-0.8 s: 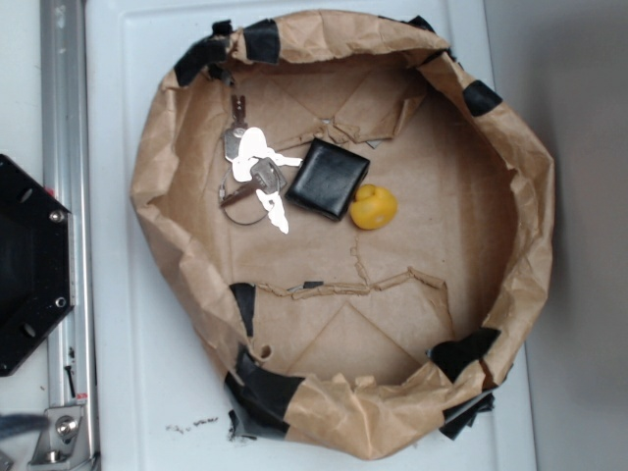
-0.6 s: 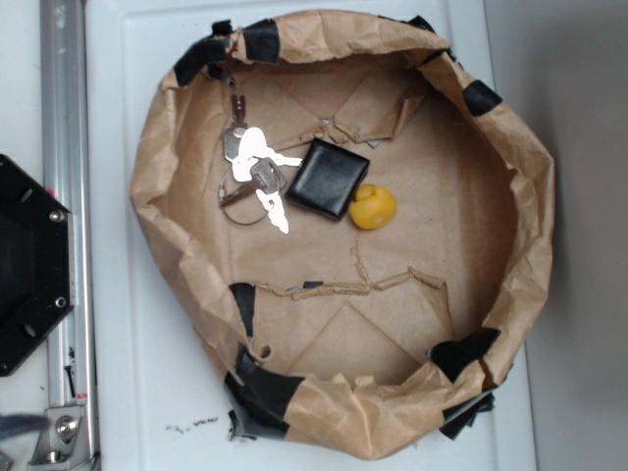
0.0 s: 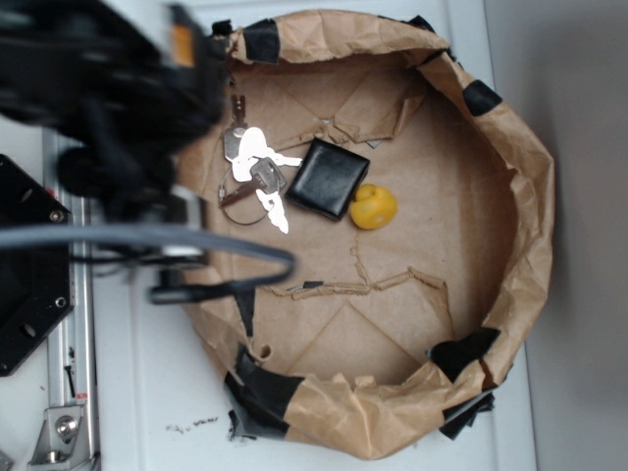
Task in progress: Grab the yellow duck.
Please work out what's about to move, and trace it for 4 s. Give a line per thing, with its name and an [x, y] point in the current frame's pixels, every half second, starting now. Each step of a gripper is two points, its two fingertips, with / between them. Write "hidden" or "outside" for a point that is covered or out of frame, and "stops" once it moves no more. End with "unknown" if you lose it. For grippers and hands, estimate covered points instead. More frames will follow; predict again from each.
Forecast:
yellow rubber duck: [373, 207] [373, 207] [381, 207] [399, 215] hidden hidden hidden hidden hidden
black robot gripper: [157, 123]/[204, 74] [294, 140]/[369, 112] [344, 152]/[424, 136] [374, 169]/[452, 158] [375, 218]/[453, 200] [371, 258]/[450, 234] [362, 242]/[432, 218] [352, 217]/[410, 192] [345, 201]/[397, 177]

